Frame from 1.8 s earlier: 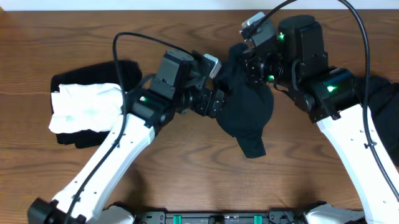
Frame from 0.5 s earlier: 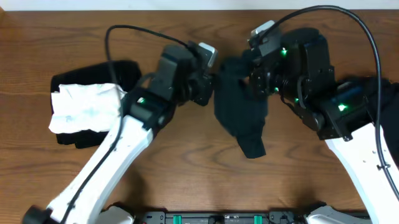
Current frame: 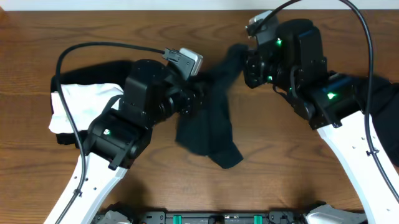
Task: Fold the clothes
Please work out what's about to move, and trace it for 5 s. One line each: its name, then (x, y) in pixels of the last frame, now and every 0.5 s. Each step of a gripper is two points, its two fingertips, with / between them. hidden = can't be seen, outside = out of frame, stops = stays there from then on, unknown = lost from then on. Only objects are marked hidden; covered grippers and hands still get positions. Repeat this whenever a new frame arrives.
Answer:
black t-shirt: (209, 112) (212, 112) (212, 112) (212, 112) (202, 114) (192, 100) (179, 84) (172, 75) (175, 75) (176, 75) (172, 77)
robot's left gripper: (197, 74)/(211, 83) (194, 70)/(217, 85) (210, 73)/(212, 74) (206, 72)/(207, 73) (200, 73)/(201, 73) (173, 35)/(174, 36) (159, 19)/(160, 19) outside (144, 5)/(145, 5) (164, 13)/(165, 13) (156, 1)/(157, 1)
robot's right gripper: (244, 53)/(244, 53) (229, 55)/(229, 55) (222, 61)/(222, 61) (239, 63)/(246, 60) (231, 74)/(256, 64) (226, 101)/(243, 92) (194, 111)/(209, 96) (181, 122)/(196, 109) (186, 115)/(201, 104) (203, 101)/(219, 89) (201, 106)/(213, 90)

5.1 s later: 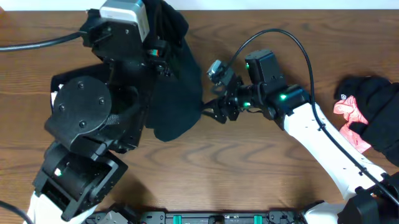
black t-shirt: (171, 78) (173, 77) (182, 75) (219, 83) (254, 87) (247, 99) (258, 101) (252, 101) stops
robot's left gripper: (153, 0)/(154, 0) outside outside (126, 15)/(138, 16) (134, 29)/(163, 33) (137, 29)/(174, 33) (160, 42)/(193, 49) (163, 46)/(196, 55) (183, 61)/(202, 67) (211, 92)/(212, 92) (218, 107)/(219, 108)
robot's right gripper: (199, 110)/(209, 93) (190, 120)/(196, 105) (224, 89)/(224, 89) (283, 59)/(283, 59) (276, 58)/(276, 58) (274, 60)/(274, 60) (270, 62)/(270, 62) (271, 63)/(290, 58) (275, 82)/(276, 82) (268, 95)/(268, 95) (271, 94)/(271, 94)

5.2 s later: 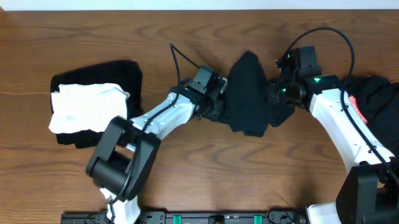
black t-shirt: (250, 101) (237, 106) (222, 110) (219, 111) (232, 111) (239, 111) stops
robot's left gripper: (220, 110)/(220, 110) (208, 119)/(209, 119) (175, 127)/(175, 127) (172, 128)/(173, 128) (171, 130)/(171, 130) (166, 131)/(168, 131) (191, 98)/(205, 100) (207, 98)/(217, 101) (212, 94)/(213, 94) (202, 64)/(205, 65) (209, 100)/(221, 103)
robot's right gripper: (269, 94)/(269, 94) (269, 95)/(269, 95) (259, 104)/(259, 104) (254, 112)/(254, 112) (297, 108)/(297, 108) (319, 88)/(319, 88) (287, 92)/(287, 92) (268, 109)/(268, 109) (266, 115)/(266, 115) (263, 116)/(264, 116) (260, 116)/(268, 117)

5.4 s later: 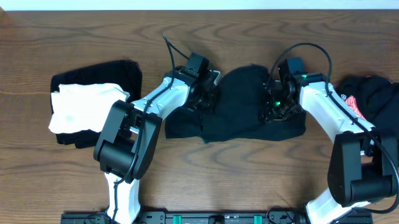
robot's left gripper: (216, 105)/(217, 105) (211, 76)/(211, 76) (208, 83)/(218, 87) (217, 99)/(223, 101) (216, 81)/(216, 81) (196, 55)/(198, 56) (219, 84)/(227, 87) (220, 91)/(220, 91) (193, 55)/(196, 55) (206, 77)/(215, 79) (210, 89)/(215, 91)
robot's right gripper: (261, 119)/(269, 120) (265, 125)/(274, 125) (265, 131)/(274, 132) stops

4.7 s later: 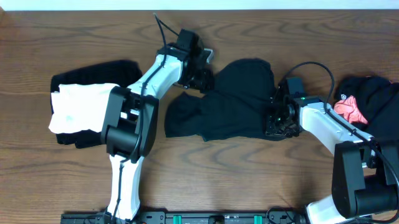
robot's left gripper: (204, 83)/(214, 86) (216, 91)/(216, 91) (192, 58)/(193, 58) (186, 78)/(187, 78) (176, 83)/(177, 83) (192, 120)/(193, 121) (202, 136)/(209, 139) (203, 134)/(222, 138) (206, 136)/(220, 137) (211, 137)/(211, 137) (207, 139)/(208, 139)
robot's right gripper: (266, 132)/(275, 133) (266, 132)/(275, 133) (266, 131)/(275, 133) (264, 130)/(275, 131) (265, 97)/(284, 98) (282, 108)/(302, 114) (281, 127)/(301, 136) (280, 129)/(299, 138) (280, 129)/(299, 138) (281, 130)/(301, 139) (281, 126)/(300, 136)

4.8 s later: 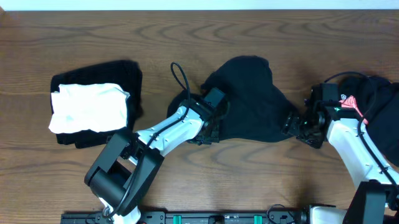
black t-shirt: (234, 106) (234, 106) (234, 106) (238, 103) (242, 103) (246, 103) (242, 78) (241, 86) (242, 95) (254, 110) (254, 110)
robot's left gripper: (209, 139)/(209, 139) (206, 139)/(206, 139) (205, 138)/(206, 139) (203, 113)/(204, 113) (183, 100)/(183, 100) (178, 92)/(179, 92) (186, 42)/(187, 43) (185, 36)/(187, 37) (180, 95)/(182, 95) (176, 97)/(182, 99) (218, 112)/(227, 116)
robot's right gripper: (284, 128)/(303, 138) (274, 133)/(289, 141) (281, 136)/(281, 136) (298, 108)/(298, 108) (317, 83)/(317, 83) (328, 69)/(328, 69) (326, 38)/(326, 38) (327, 37)/(327, 37) (318, 81)/(318, 81) (323, 90)/(323, 90) (322, 91)/(322, 91)

